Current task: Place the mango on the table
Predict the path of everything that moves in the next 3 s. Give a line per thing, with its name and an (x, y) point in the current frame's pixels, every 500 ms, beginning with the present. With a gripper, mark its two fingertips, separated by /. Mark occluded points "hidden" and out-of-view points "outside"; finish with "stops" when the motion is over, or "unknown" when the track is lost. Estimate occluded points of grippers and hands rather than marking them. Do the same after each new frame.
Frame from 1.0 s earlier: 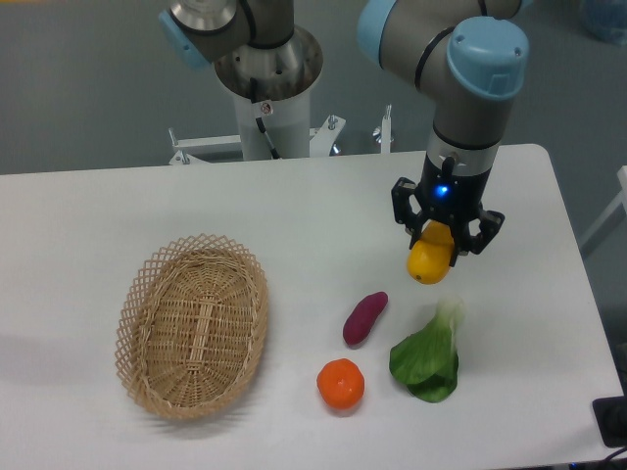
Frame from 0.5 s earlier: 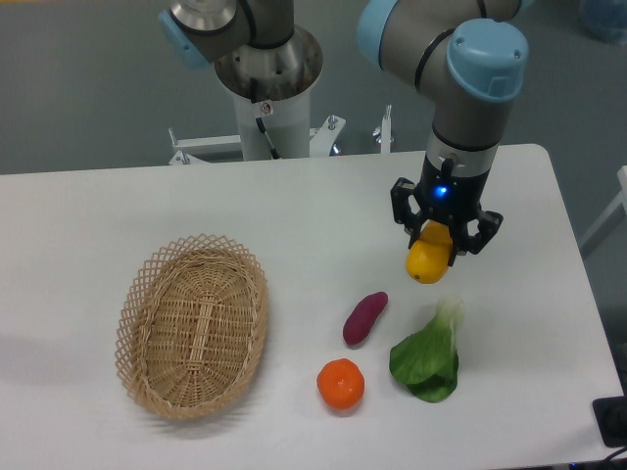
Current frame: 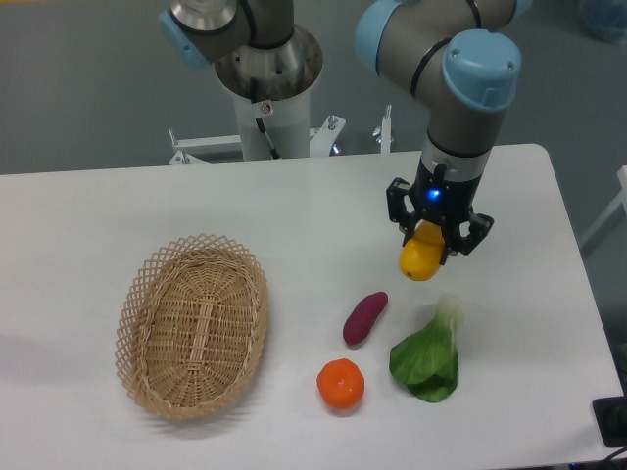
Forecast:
gripper: (440, 260)/(406, 244) (427, 268)/(399, 249) (440, 259)/(419, 237) (431, 261)/(410, 239) (435, 265)/(402, 232) (462, 263)/(422, 231) (491, 270)/(434, 240)

